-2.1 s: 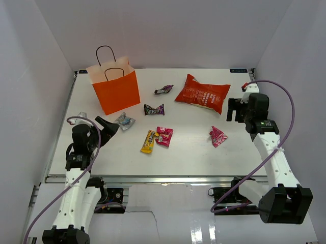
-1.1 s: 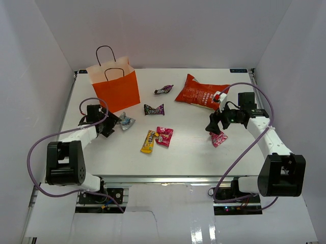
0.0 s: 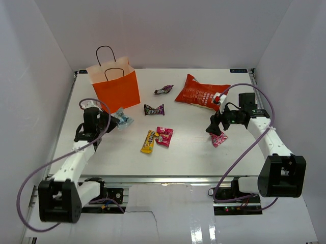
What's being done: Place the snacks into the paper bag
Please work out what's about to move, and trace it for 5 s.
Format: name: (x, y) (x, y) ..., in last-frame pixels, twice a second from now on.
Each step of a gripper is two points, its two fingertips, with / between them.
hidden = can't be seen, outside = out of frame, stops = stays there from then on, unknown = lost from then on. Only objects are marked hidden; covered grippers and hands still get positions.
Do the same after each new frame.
silver and blue snack packet: (122, 119) (110, 65) hidden hidden hidden hidden hidden hidden hidden hidden hidden
crumpled pink candy packet: (218, 137) (218, 137) (218, 137) (218, 137) (218, 137) (215, 135) (204, 133) (193, 134) (185, 130) (168, 101) (144, 78)
robot's left gripper: (117, 120)/(118, 120) (105, 67)/(106, 66) (104, 58)/(105, 57) (93, 60)/(104, 51) (111, 96)/(121, 91) (154, 128)/(163, 123) (175, 133)/(185, 126) (184, 136)/(192, 131) (188, 133)/(189, 133) (167, 104)/(168, 104) (118, 53)/(120, 53)
robot's right gripper: (206, 130)/(213, 119) (205, 130)/(212, 119) (206, 132)/(212, 120) (204, 135)/(213, 125) (209, 138)/(222, 133) (213, 137)/(218, 135) (205, 136)/(205, 136) (193, 136)/(193, 136) (190, 141)/(192, 133) (192, 137)/(195, 122) (192, 138)/(195, 124)

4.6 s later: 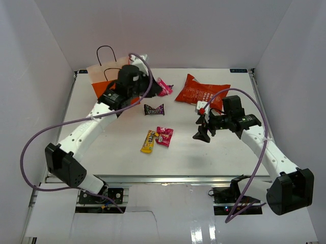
crumpled pink candy packet: (163, 87) (140, 75) (119, 64) hidden hidden hidden hidden hidden hidden hidden hidden
flat pink candy packet: (164, 136) (164, 136) (164, 136) (164, 136) (164, 136) (162, 135) (162, 135) (167, 135) (170, 133) stops
robot's left gripper: (159, 88)/(160, 88) (116, 53)/(118, 52) (114, 62)/(120, 60) (104, 61)/(119, 55) (96, 103)/(110, 100) (125, 142)/(133, 133) (137, 145)/(145, 136) (150, 132)/(160, 126) (153, 130)/(165, 129) (159, 126)/(168, 133) (166, 126)/(170, 130)
robot's right gripper: (192, 137)/(195, 123) (192, 138)/(195, 125) (191, 138)/(195, 125) (183, 139)/(186, 130) (163, 139)/(173, 134) (163, 135)/(171, 132) (169, 130)/(169, 130) (171, 131)/(171, 131) (174, 129)/(174, 129) stops

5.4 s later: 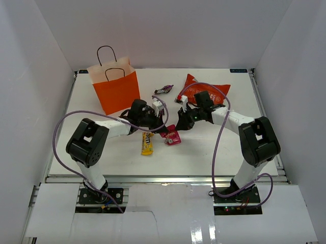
flat pink candy packet: (171, 135) (161, 109) (133, 62) (110, 53) hidden hidden hidden hidden hidden hidden hidden
yellow M&M's packet: (147, 143) (147, 143) (147, 143) (147, 143) (147, 143) (147, 143) (146, 143) (151, 127) (141, 61) (123, 54) (121, 58)
robot's left gripper: (168, 130)/(168, 130) (158, 114)/(158, 114) (118, 45)/(118, 45) (104, 53)/(104, 53) (91, 57)/(106, 58) (85, 96)/(102, 94) (115, 137)/(122, 128) (124, 146)/(129, 136) (126, 146)/(131, 138) (127, 145)/(132, 138) (127, 143)/(132, 136)
robot's right gripper: (175, 129)/(176, 128) (185, 117)/(190, 108) (186, 124)/(189, 116) (186, 124)/(189, 116) (175, 133)/(177, 124) (150, 143)/(158, 138) (145, 147)/(150, 145) (152, 139)/(154, 138) (144, 61)/(146, 59) (124, 64)/(125, 62) (121, 64)/(127, 56)

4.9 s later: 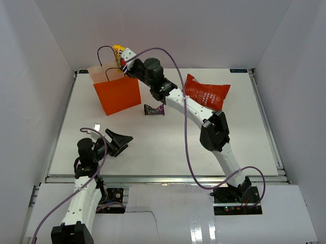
brown and purple M&M's packet: (154, 110) (154, 110) (154, 110) (154, 110) (154, 110) (146, 113) (117, 74) (102, 59) hidden hidden hidden
robot's left gripper: (127, 144)/(132, 137) (137, 140)/(144, 134) (149, 123)/(158, 112) (149, 117)/(154, 105) (151, 113)/(152, 109) (147, 118)/(148, 116) (140, 87)/(141, 86) (96, 57)/(96, 56) (102, 71)/(103, 63) (95, 57)/(105, 46) (154, 55)/(169, 67)
robot's right gripper: (121, 64)/(126, 58) (125, 65)/(132, 55) (185, 117)/(192, 104) (194, 132)/(200, 121) (194, 132)/(200, 121) (194, 132)/(201, 121) (194, 131)/(201, 121) (195, 130)/(201, 120) (195, 131)/(201, 121) (194, 129)/(201, 119) (197, 128)/(204, 118)

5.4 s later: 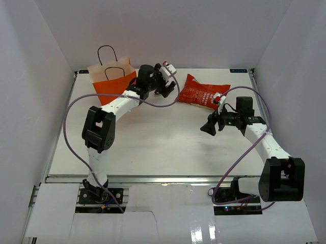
crumpled dark purple candy packet: (164, 89) hidden hidden (162, 88) (163, 70) (127, 56) (98, 45) (101, 56) hidden hidden hidden
robot's left gripper: (164, 76)/(174, 88) (162, 79)/(172, 90) (159, 86)/(166, 92) (160, 91)/(162, 93) (161, 73)/(163, 75) (122, 61)/(124, 63) (96, 51)/(99, 53) (100, 63)/(103, 65) (93, 63)/(107, 67) (85, 71)/(102, 71) (114, 121)/(122, 117)
robot's right gripper: (200, 128)/(208, 118) (200, 129)/(207, 120) (200, 130)/(206, 121) (200, 130)/(207, 121) (200, 130)/(207, 121) (200, 128)/(207, 119) (200, 128)/(207, 119) (201, 129)/(207, 119) (200, 128)/(207, 119) (207, 100)/(221, 101) (220, 95)/(232, 101)

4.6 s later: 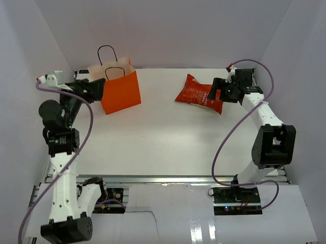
large red chip bag: (203, 95) (203, 95) (202, 95) (202, 95) (202, 98) (200, 118) (197, 126) (196, 126) (194, 124) (181, 113) (167, 94)
robot's left gripper: (87, 78)/(103, 77) (117, 125)/(124, 120) (121, 127)/(126, 123) (142, 131)/(149, 127) (163, 123)/(172, 120) (168, 118)/(178, 117) (171, 120)/(180, 118) (175, 116)/(180, 113) (175, 114)/(178, 113) (168, 107)/(168, 107) (150, 75)/(151, 75)
robot's right gripper: (208, 97)/(223, 99) (219, 96)/(230, 103) (213, 98)/(222, 104) (212, 101)/(219, 104) (215, 104)/(216, 104) (214, 123)/(214, 123) (213, 131)/(213, 131) (211, 131)/(211, 131) (210, 128)/(211, 127) (205, 125)/(208, 119) (205, 117)/(210, 108)

